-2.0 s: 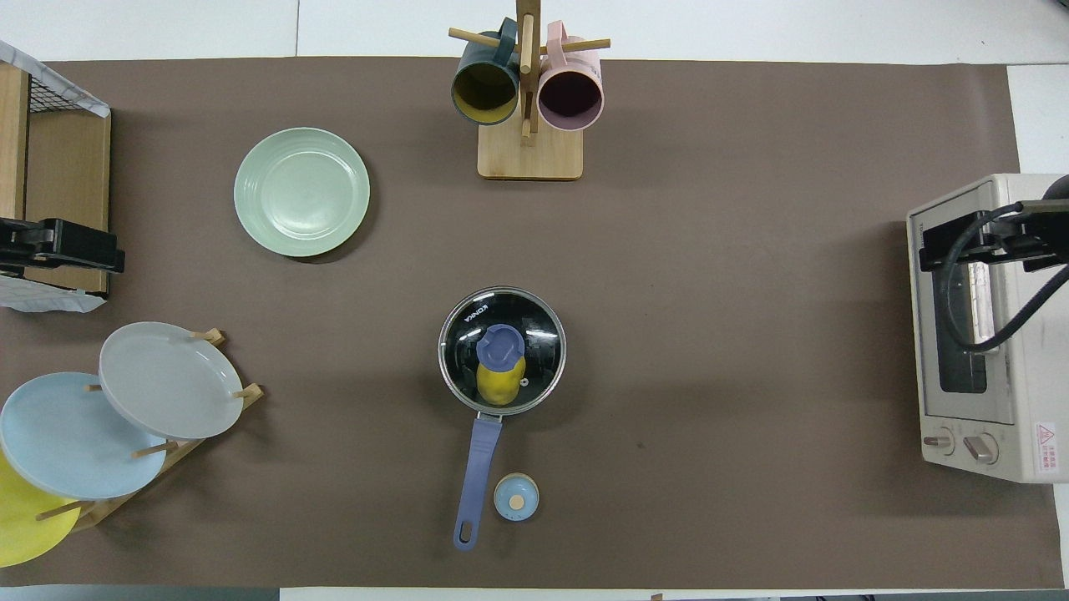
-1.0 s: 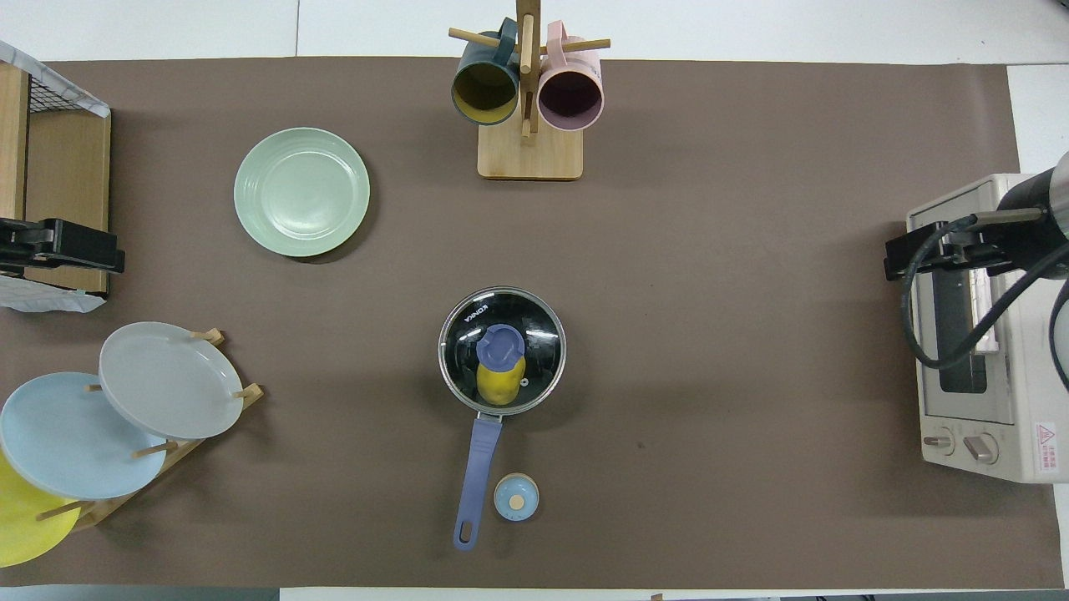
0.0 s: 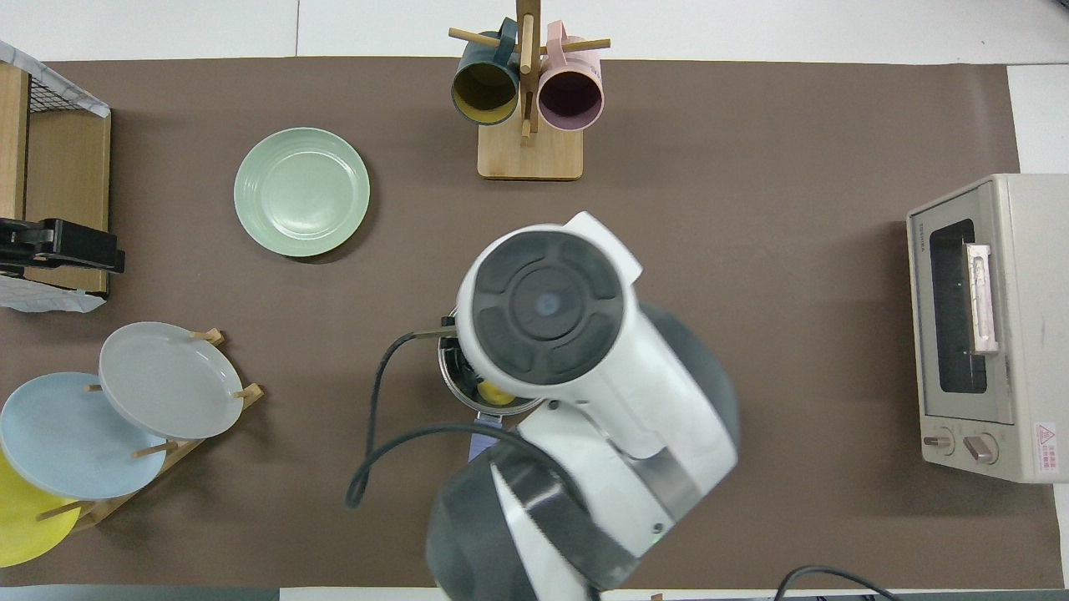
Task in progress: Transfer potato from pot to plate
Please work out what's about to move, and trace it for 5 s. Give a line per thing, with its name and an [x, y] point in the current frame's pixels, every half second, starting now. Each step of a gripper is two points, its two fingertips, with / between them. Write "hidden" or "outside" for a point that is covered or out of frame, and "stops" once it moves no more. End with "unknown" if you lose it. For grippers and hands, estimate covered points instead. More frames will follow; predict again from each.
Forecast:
glass lid with blue knob: [501, 349] [501, 349] [501, 349] [502, 348] [504, 344] [559, 306] [713, 282] [784, 288] [790, 296] stops
robot's left gripper: [111, 259]/[16, 260] [111, 259]/[16, 260] [104, 260]/[6, 261] [60, 269]/outside [66, 291]/outside [186, 292]/[86, 283] [387, 301]/[305, 298] [498, 333]/[429, 332] [522, 349]/[459, 346] [522, 349]/[461, 346] [525, 357]/[465, 355]
robot's right gripper: [565, 334]/[482, 336] [539, 357]/[468, 364] [535, 354]/[467, 363] [528, 348]/[470, 357] [524, 345]/[479, 352] [610, 284]/[561, 293] [742, 269]/[698, 283] [814, 276]/[774, 288] [821, 289]/[781, 298] [848, 267]/[785, 283] [938, 246]/[855, 260]

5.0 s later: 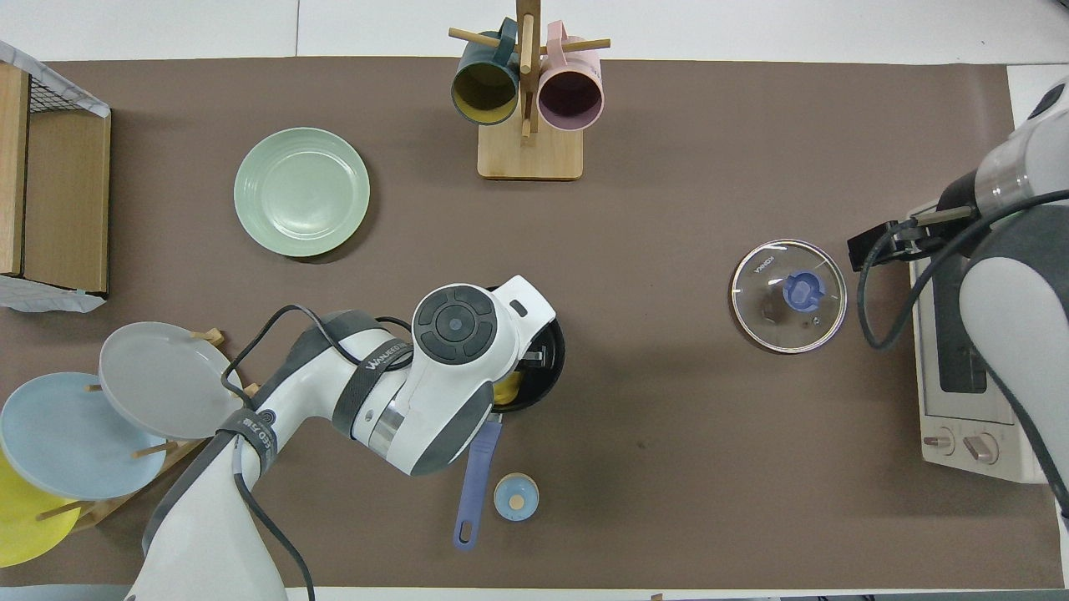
yellow potato: [499, 372] [499, 372] [499, 369] [485, 350] [339, 234] [287, 190] stops
robot's left gripper: [525, 357]/[465, 355] [516, 357]/[478, 356] [514, 352]/[476, 352] [493, 314]/[450, 320] [360, 210]/[315, 216] [303, 171]/[264, 170] [303, 175]/[265, 172] [312, 172]/[253, 167] [230, 146]/[155, 146] [142, 210]/[46, 209] [154, 284]/[62, 285]
robot's right gripper: [938, 246]/[855, 260] [1005, 281]/[910, 295] [1017, 284]/[919, 291] [1014, 279]/[917, 286] [1015, 270]/[918, 276] stops

